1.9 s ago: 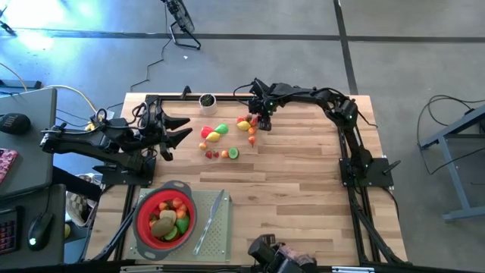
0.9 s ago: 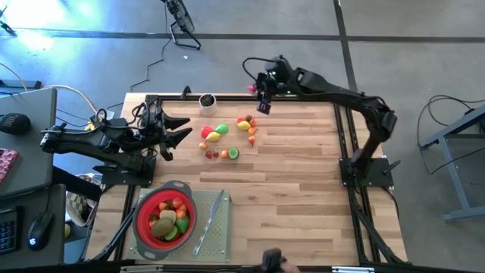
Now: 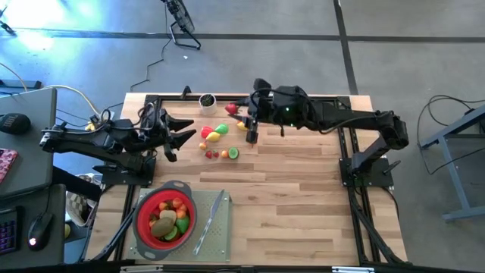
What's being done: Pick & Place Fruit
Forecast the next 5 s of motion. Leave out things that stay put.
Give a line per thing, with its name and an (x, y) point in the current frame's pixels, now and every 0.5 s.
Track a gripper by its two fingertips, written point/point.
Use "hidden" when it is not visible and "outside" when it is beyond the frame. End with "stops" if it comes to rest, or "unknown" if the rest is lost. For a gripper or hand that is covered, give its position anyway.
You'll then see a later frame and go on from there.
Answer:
red strawberry: (231, 108) (230, 118) (230, 122) (230, 125) (230, 129) (231, 131) (231, 133) (231, 137) stops
robot's left gripper: (194, 122)/(196, 130) (206, 124)/(208, 133) (216, 125)/(217, 135) (224, 127)/(225, 136) (230, 126)/(232, 136) stops
robot's right gripper: (230, 113)/(231, 104) (228, 123)/(230, 114) (228, 128)/(229, 119) (228, 132)/(229, 123) (229, 136)/(229, 127) (229, 141)/(229, 131) (229, 141)/(229, 132) (230, 147)/(229, 138) (229, 145)/(229, 135) stops

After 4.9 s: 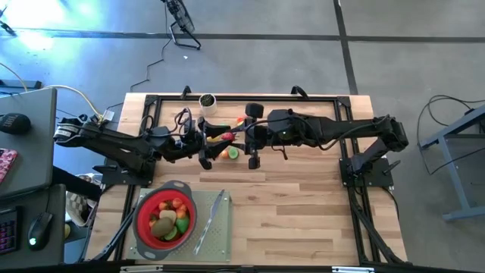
red strawberry: (228, 136) (228, 136) (228, 136) (227, 134) (226, 133) (214, 125) (201, 131) (191, 159) (179, 183) (171, 198) (166, 208)
robot's left gripper: (231, 127)/(233, 139) (232, 129)/(233, 136) (232, 129)/(233, 137) (231, 129)/(232, 135) (230, 128)/(231, 135) (218, 120)/(219, 127) (206, 125)/(205, 133) (199, 153)/(195, 160) (183, 181)/(178, 190) (174, 194)/(170, 202) (171, 205)/(168, 215)
robot's right gripper: (227, 144)/(227, 134) (227, 143)/(227, 134) (228, 144)/(227, 134) (228, 149)/(228, 130) (240, 137)/(243, 115) (266, 126)/(269, 108) (279, 123)/(282, 108) (276, 120)/(280, 108) (265, 125)/(269, 114) (261, 128)/(265, 117) (259, 123)/(264, 112)

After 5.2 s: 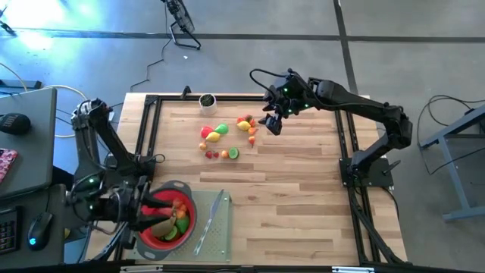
robot's left gripper: (171, 207)/(169, 218) (174, 206)/(173, 215) (172, 212)/(171, 220) (178, 204)/(179, 215) (178, 204)/(178, 217) (173, 198)/(168, 212) (171, 168)/(167, 186) (187, 150)/(188, 158) (209, 141)/(210, 143) (222, 129)/(222, 131) (221, 119)/(222, 121)

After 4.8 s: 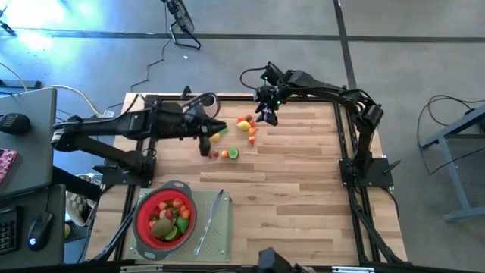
robot's left gripper: (226, 124)/(227, 126) (217, 108)/(217, 110) (213, 103)/(213, 105) (195, 113)/(195, 115) (190, 114)/(190, 116) (192, 105)/(192, 106) stops
robot's right gripper: (257, 121)/(256, 113) (256, 117)/(256, 109) (256, 119)/(258, 112) (261, 119)/(263, 112) (262, 115)/(262, 107) (259, 121)/(257, 113) (255, 127)/(253, 119) stops

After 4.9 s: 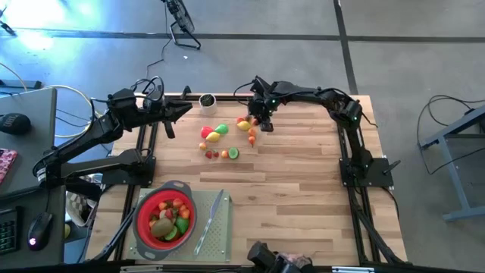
orange-red strawberry: (254, 121) (253, 116) (246, 104) (234, 104) (228, 108) (227, 110) stops
robot's left gripper: (191, 103)/(192, 105) (192, 102)/(193, 104) (200, 89)/(204, 99) (217, 88)/(216, 95) (223, 99)/(219, 105) (225, 105)/(222, 110) (230, 103)/(227, 107) (231, 104)/(227, 109) stops
robot's right gripper: (255, 124)/(255, 121) (252, 120)/(252, 116) (245, 108)/(245, 103) (234, 108)/(234, 102) (228, 113)/(228, 107) (226, 115)/(226, 108) (225, 113)/(226, 106) (226, 112)/(226, 105) stops

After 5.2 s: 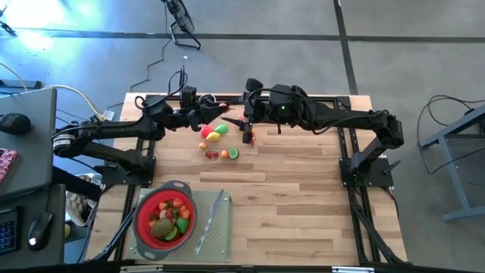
orange-red strawberry: (224, 108) (217, 113) (197, 134) (195, 158) (193, 181) (175, 205) (169, 203) (165, 210) stops
robot's left gripper: (230, 107)/(228, 109) (224, 111)/(221, 114) (204, 132)/(201, 136) (200, 158)/(197, 165) (199, 179)/(197, 186) (180, 209)/(175, 217) (175, 202)/(172, 209) (172, 209)/(168, 217) (172, 210)/(166, 222) stops
robot's right gripper: (223, 114)/(225, 102) (239, 127)/(239, 107) (246, 121)/(247, 104) (246, 115)/(248, 100) (246, 113)/(248, 98) (243, 113)/(247, 100) (242, 121)/(246, 108) stops

